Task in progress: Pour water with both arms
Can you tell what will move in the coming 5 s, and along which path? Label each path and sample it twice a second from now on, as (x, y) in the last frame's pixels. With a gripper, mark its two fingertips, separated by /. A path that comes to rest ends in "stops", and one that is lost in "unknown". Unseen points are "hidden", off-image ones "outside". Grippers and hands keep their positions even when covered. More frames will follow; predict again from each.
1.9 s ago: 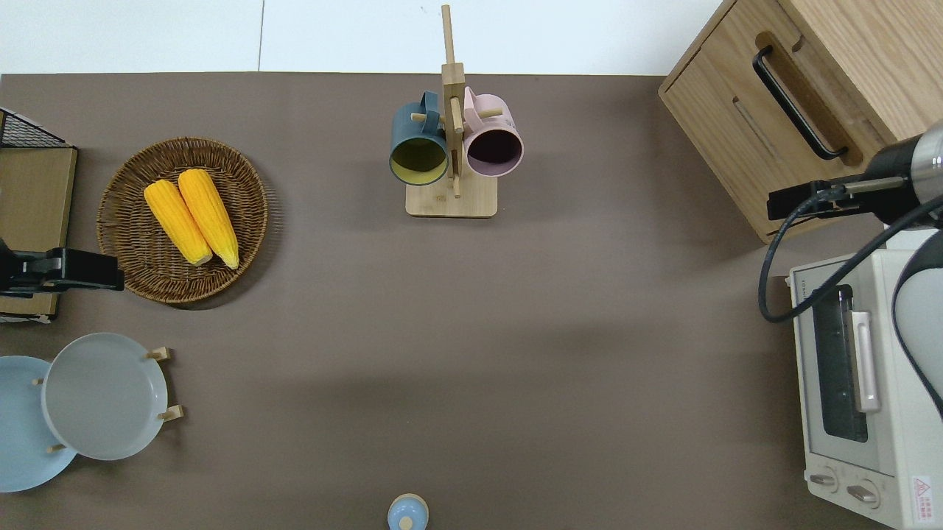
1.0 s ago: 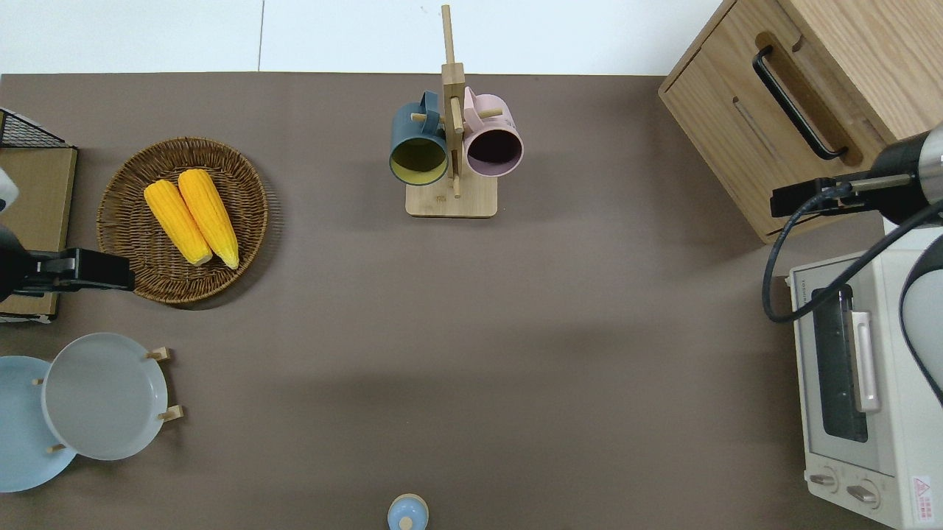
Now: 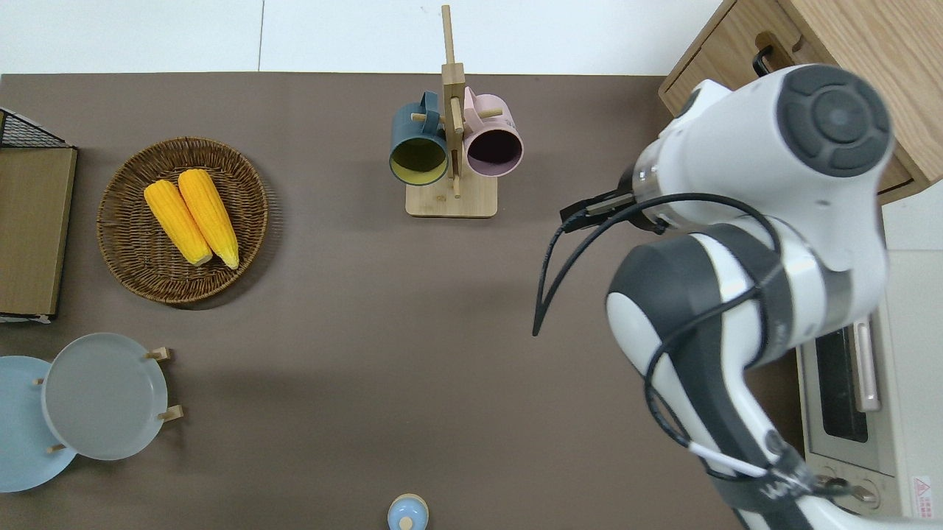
pink mug: (492, 135) (492, 135) (492, 135) (491, 134) (490, 133) (491, 131) (497, 127) (511, 123) (556, 108) (600, 103) (632, 139)
right gripper: (564, 227)/(560, 212) (519, 216)/(516, 203) (479, 191)/(471, 177) (483, 181)/(476, 166) (488, 171)/(480, 155) (495, 165)/(487, 149) (503, 161)/(496, 145) (517, 157)/(509, 141) (568, 141)/(559, 122) (616, 136)/(606, 116) (645, 169)/(637, 147)

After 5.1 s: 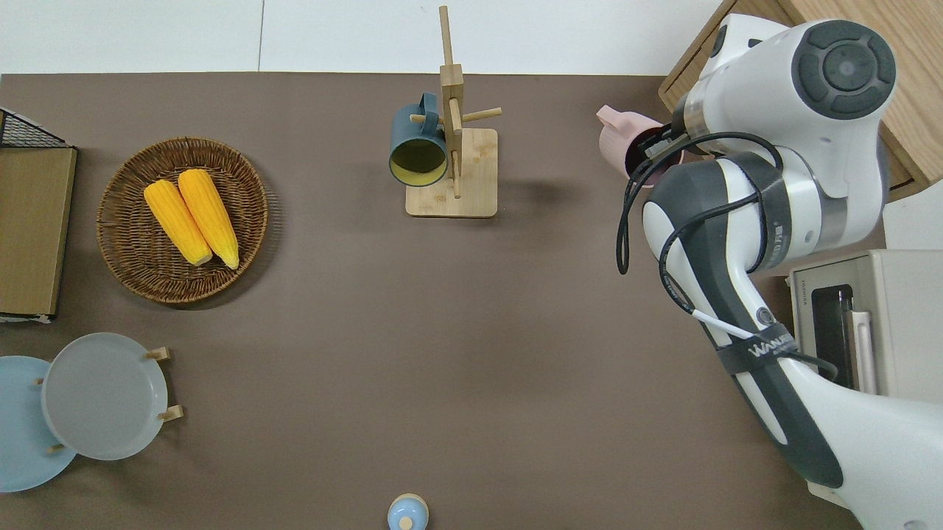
pink mug: (637, 144) (632, 188) (596, 233) (512, 278) (429, 322) (386, 324) (357, 322) (348, 306) stops
clear water bottle: hidden hidden hidden hidden (121, 321) (166, 351) (183, 362) (204, 370) (209, 371) (229, 381) (270, 402)
left gripper: outside outside outside outside (124, 312)/(113, 292) (175, 347)/(163, 325) (193, 359)/(181, 334) (216, 370)/(205, 343) (222, 372)/(211, 345) (246, 383)/(236, 357) (293, 408)/(286, 381)
right gripper: (648, 174)/(641, 152) (646, 214)/(639, 192) (609, 249)/(602, 233) (519, 274)/(512, 274) (429, 299)/(421, 315) (389, 299)/(380, 315) (364, 299)/(354, 314) (360, 287)/(346, 301) (358, 281)/(343, 300) (384, 261)/(373, 290) (476, 237)/(470, 271)

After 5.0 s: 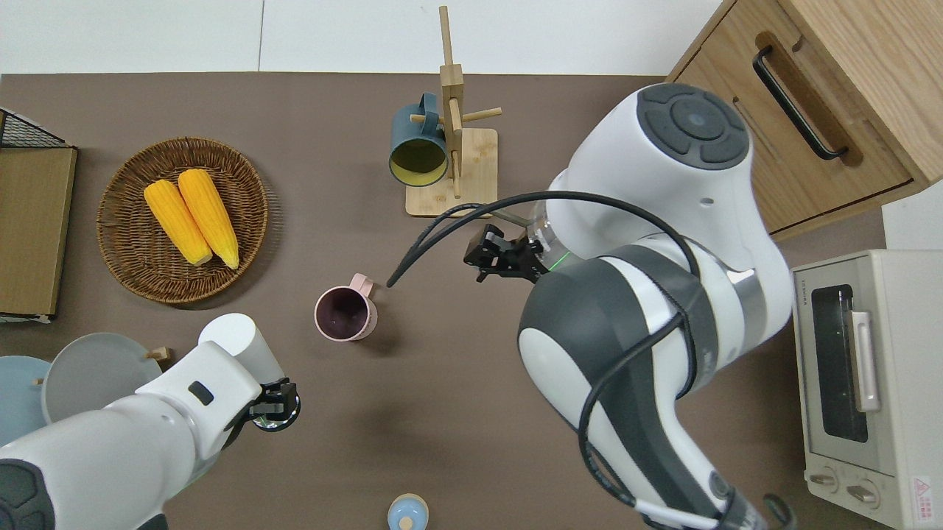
clear water bottle: (270, 402) (287, 412) (316, 423) (332, 424) (334, 417) (334, 409) (334, 402) (330, 398) (325, 397) stops
left gripper: (293, 408)/(286, 381) (312, 419)/(306, 391) (341, 428)/(337, 403) (357, 426)/(356, 403) (360, 417)/(361, 396) (362, 408)/(363, 388) (365, 398)/(366, 380) (362, 393)/(364, 374) stops
right gripper: (476, 237)/(470, 271) (516, 233)/(510, 268) (657, 231)/(654, 232) (743, 227)/(743, 206) (757, 222)/(757, 201) (767, 220)/(768, 199) stops

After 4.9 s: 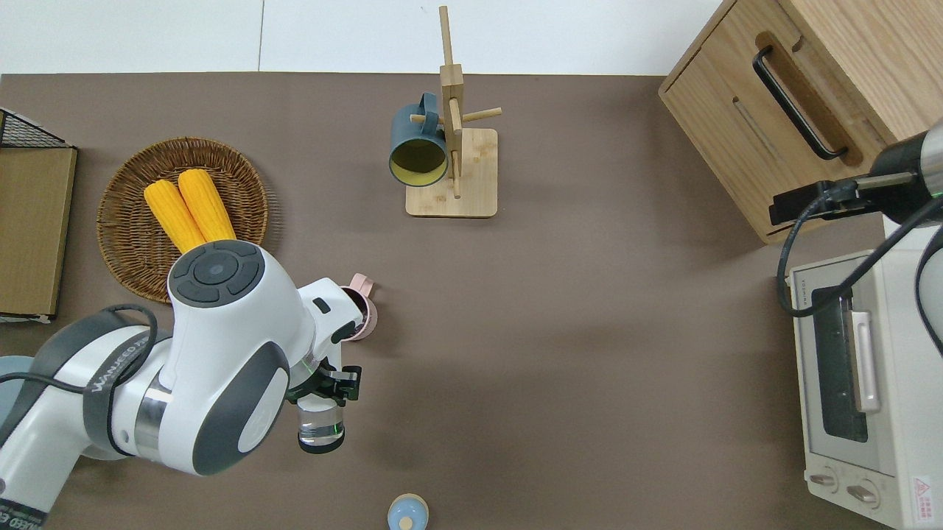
clear water bottle: (323, 399) (323, 399) (329, 400) (332, 406) (318, 396) (238, 345) (192, 311) hidden hidden hidden hidden
left gripper: (357, 393)/(359, 372) (357, 393)/(359, 372) (359, 393)/(359, 375) (359, 399)/(359, 381) (343, 390)/(341, 372) (257, 339)/(252, 320) (206, 305)/(199, 286) outside outside outside outside

